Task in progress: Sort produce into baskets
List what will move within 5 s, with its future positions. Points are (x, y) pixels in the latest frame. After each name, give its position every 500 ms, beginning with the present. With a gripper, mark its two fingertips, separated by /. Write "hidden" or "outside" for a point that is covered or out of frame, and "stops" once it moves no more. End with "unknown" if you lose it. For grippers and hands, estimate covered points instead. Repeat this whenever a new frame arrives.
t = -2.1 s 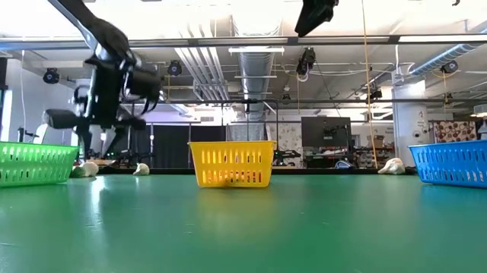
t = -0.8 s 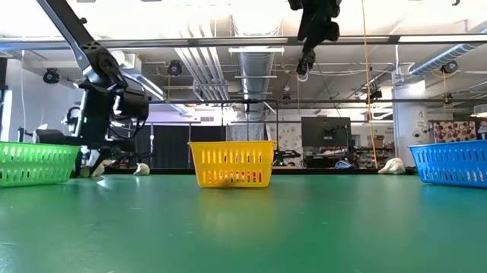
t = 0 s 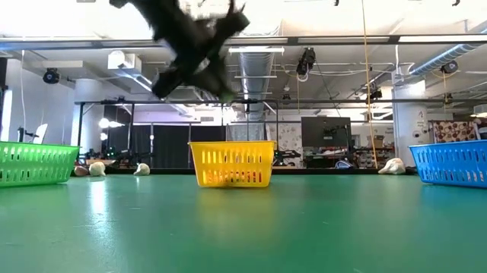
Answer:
garlic bulb with stem: (226, 96) (335, 78) (315, 174) (307, 193) (309, 193) (311, 183) (314, 155) (413, 64) hidden hidden hidden
robot's left gripper: (231, 104)/(232, 104) (356, 82)/(360, 78) (324, 204)/(333, 205) (254, 134)/(273, 143) (127, 132)/(127, 145) (76, 153)/(76, 172) outside outside (22, 197)/(8, 216) (86, 174)/(91, 184) (143, 103)/(154, 104)
robot's right gripper: outside outside outside (479, 166)/(400, 160) (333, 184)/(304, 172) (329, 255)/(300, 230) (321, 190)/(319, 189) (416, 76)/(417, 76) outside (485, 155)/outside (399, 58)/(411, 64)

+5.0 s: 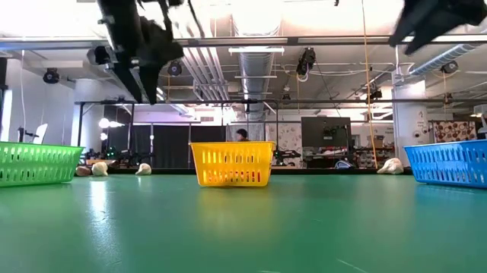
robot's left gripper: (143, 103)/(154, 104) (104, 130)/(119, 130) (95, 167)/(105, 163) (78, 159)/(87, 156) (81, 167)/(89, 163) (86, 170)/(94, 169) (82, 169)/(92, 168) (86, 168)/(97, 167) (76, 167)/(86, 165) stops
robot's right gripper: (399, 58)/(411, 64) (377, 50)/(387, 56) (333, 80)/(346, 78) (295, 111)/(305, 111) (295, 146)/(303, 145) (300, 146)/(307, 146) (315, 144)/(321, 143) (314, 142)/(319, 142) stops

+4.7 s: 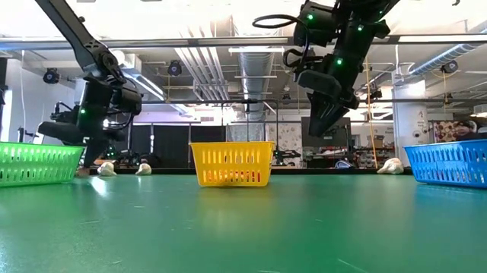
ginger root: (81, 172) (80, 172) (80, 172) (149, 125) (193, 71) (251, 63) (280, 135) (253, 205) (246, 214) (254, 211) (403, 105)
robot's left gripper: (73, 168)/(85, 168) (73, 172)/(86, 172) (78, 172)/(83, 172) (138, 151)/(139, 151) (182, 54)/(182, 54) (238, 78)/(238, 78) (276, 114)/(276, 109) (255, 139)/(253, 125) (127, 137)/(89, 128) (13, 150)/outside (18, 152)/outside
robot's right gripper: (311, 142)/(317, 143) (312, 142)/(319, 143) (332, 146)/(339, 147) (347, 101)/(353, 104) (361, 82)/(363, 86) (468, 98)/(445, 105) (350, 188)/(334, 174) (352, 218)/(311, 195) (275, 251)/(227, 218) outside/(207, 264) (388, 133)/(385, 134)

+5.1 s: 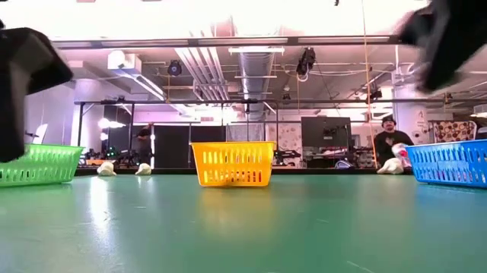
robot's left gripper: outside (66, 141)/(22, 125) (63, 154)/(35, 134) outside outside outside outside outside outside (19, 117)/(10, 118) (48, 160)/(47, 162)
robot's right gripper: (415, 106)/(412, 107) outside (478, 162)/(483, 163) (453, 148)/(468, 150) (384, 69)/(395, 82) (329, 51)/(341, 64) (296, 81)/(311, 91) (290, 78)/(307, 90) (282, 55)/(297, 71) outside outside

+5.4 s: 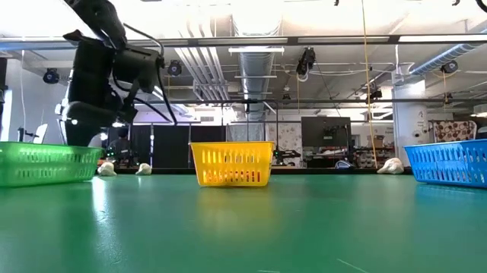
robot's left gripper: (71, 161)/(73, 165) (79, 120)/(83, 119) outside outside outside outside outside outside (19, 114)/(11, 116) (80, 138)/(82, 141) (57, 161)/(59, 165)

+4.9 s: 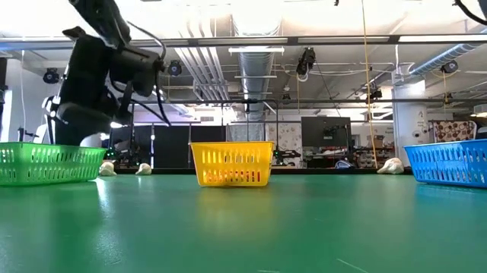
white garlic bulb: (106, 169) (106, 169) (106, 169) (106, 169) (106, 169) hidden hidden (111, 171) (114, 159) (110, 129) (100, 111)
robot's left gripper: (57, 159)/(60, 164) (65, 156)/(72, 162) (80, 144)/(97, 150) (117, 125)/(136, 129) (98, 157)/(118, 154) (89, 175)/(109, 173) (94, 171)/(116, 172) (98, 176)/(120, 176) (108, 178)/(120, 178) (131, 118)/(139, 115) (99, 139)/(107, 138)
robot's right gripper: outside outside/(230, 11) outside/(237, 4) outside/(243, 5) outside/(241, 6) (237, 3)/(238, 14) (238, 7)/(240, 19) (237, 10)/(240, 22) (236, 9)/(241, 23) (245, 2)/(247, 19) outside

